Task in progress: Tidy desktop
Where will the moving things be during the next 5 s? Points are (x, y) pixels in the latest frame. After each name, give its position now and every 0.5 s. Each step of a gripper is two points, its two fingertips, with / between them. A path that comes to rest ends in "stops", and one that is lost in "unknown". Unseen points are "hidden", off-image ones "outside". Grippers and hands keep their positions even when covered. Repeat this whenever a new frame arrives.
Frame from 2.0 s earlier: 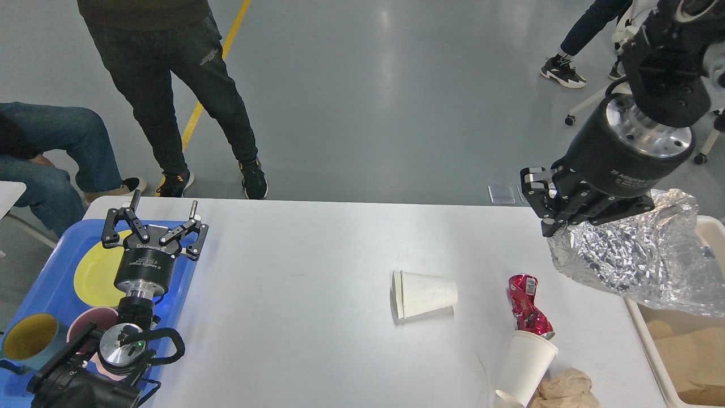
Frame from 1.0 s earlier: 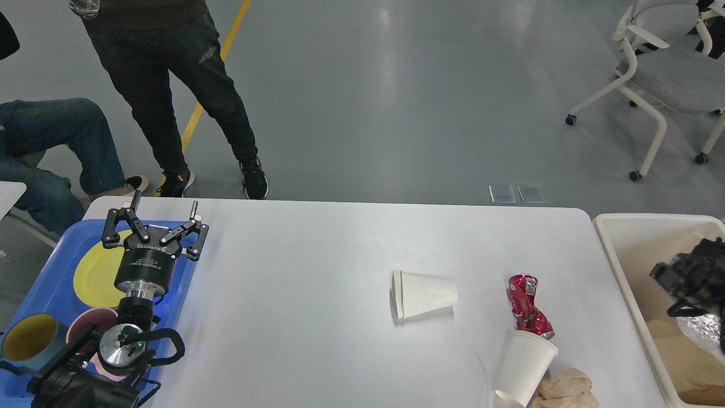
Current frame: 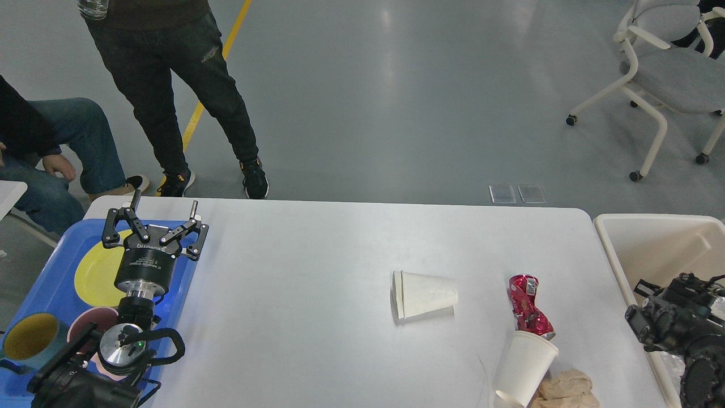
crumpled brown paper: (565, 391) (565, 391) (565, 391) (565, 391) (565, 391) (565, 391) (565, 391) (567, 394) (578, 384) (591, 370) (601, 320)
white paper cup: (524, 367) (524, 367) (524, 367) (524, 367) (524, 367) (524, 367) (524, 367) (513, 351) stops
robot's right gripper: (657, 288)/(707, 314) (654, 274)/(703, 300) (644, 268)/(701, 288) (547, 258)/(613, 260) (537, 276)/(608, 275) (569, 336)/(633, 343) (560, 389)/(615, 406) (547, 392)/(583, 405) (555, 399)/(555, 399) (563, 383)/(563, 383) (582, 275)/(582, 275)

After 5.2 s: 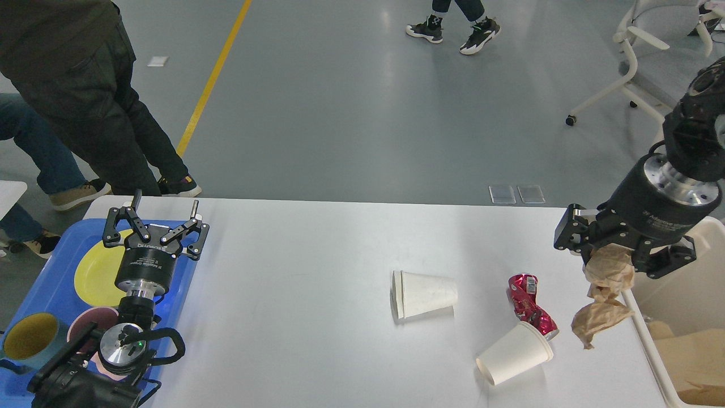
crumpled brown paper: (604, 294) (649, 291) (693, 330) (699, 358) (683, 352) (669, 346) hidden hidden hidden hidden hidden
robot's right gripper: (592, 268)/(592, 268) (665, 257)/(665, 257) (722, 278)/(722, 278) (714, 324)/(714, 324) (697, 313)/outside (697, 316)/outside (672, 263)/outside (568, 225)/(631, 224) (552, 264)/(623, 264) (555, 263)/(630, 263) (538, 245)/(604, 269)

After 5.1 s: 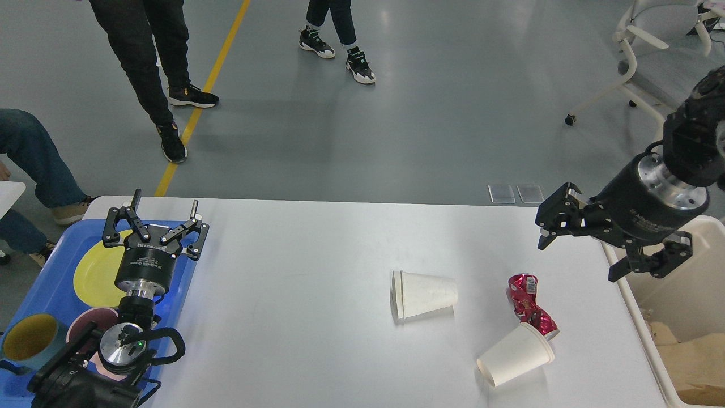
white paper cup: (515, 354) (515, 354) (515, 354) (516, 358) (506, 363) (497, 364) (517, 349) (568, 326) (661, 301) hidden hidden
robot's right gripper: (538, 245)/(599, 275) (534, 297)/(588, 324) (509, 318)/(540, 362) (507, 329)/(535, 368) (500, 347)/(508, 361) (497, 358)/(497, 358) (504, 349)/(504, 349) (562, 304)/(562, 304) (673, 259)/(673, 259) outside outside

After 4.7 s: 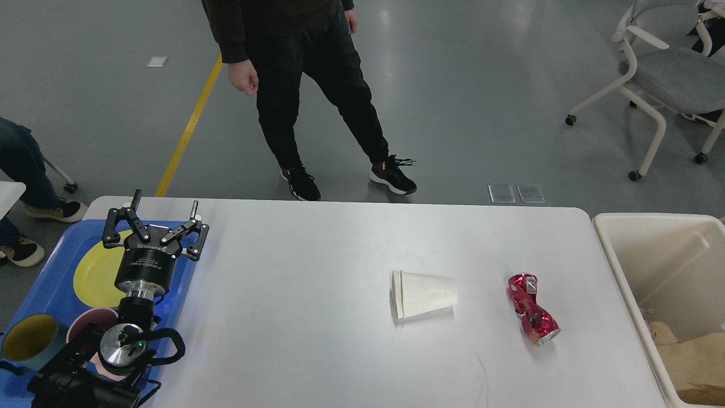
robot's right gripper: outside outside (693, 328)/outside (713, 316)/outside (620, 232)/(665, 257) (521, 199)/(573, 211) (495, 234)/(558, 234) (485, 223)/(547, 225) (430, 225)/(462, 249) (417, 244)/(431, 288) (407, 268)/(420, 310)

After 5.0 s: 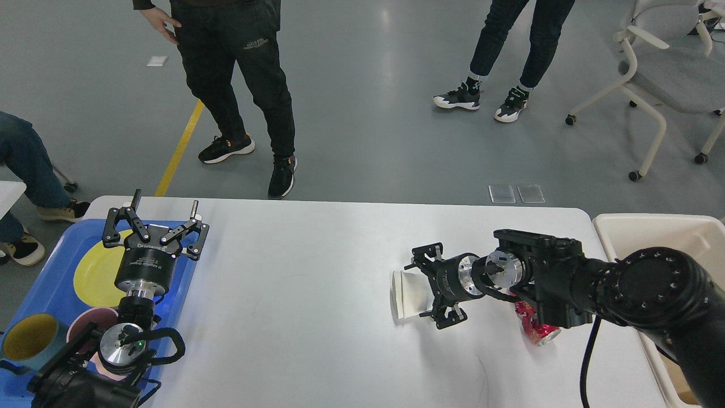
squashed white paper cups: (424, 295) (424, 294) (412, 299) (449, 290) (489, 279) (573, 249) (702, 235) (711, 286) (707, 343) (701, 361) (687, 372)
robot's right gripper: (407, 268)/(420, 310) (409, 280)/(418, 308) (406, 300)/(406, 300) (419, 283)/(419, 283) (501, 282)/(501, 282) (565, 245)/(565, 245) (712, 227)/(712, 227) outside (711, 351)/(711, 351) (693, 335)/outside (694, 332)/outside

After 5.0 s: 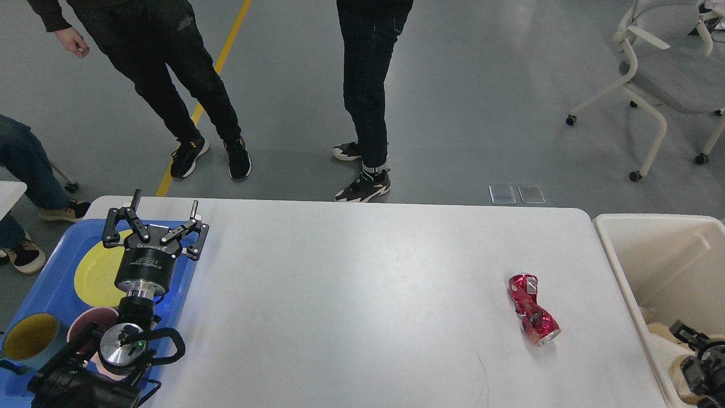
squashed white paper cups: (689, 374) (680, 362) stops
robot's right gripper: (695, 334)/outside (643, 222)/(692, 246) (523, 215)/(578, 217) (493, 240)/(555, 237) (525, 243)/(592, 241) (543, 273)/(606, 279) (540, 295)/(598, 303) (527, 296)/(574, 298) (518, 300)/(564, 304) (511, 311)/(555, 314) (514, 316)/(537, 318)

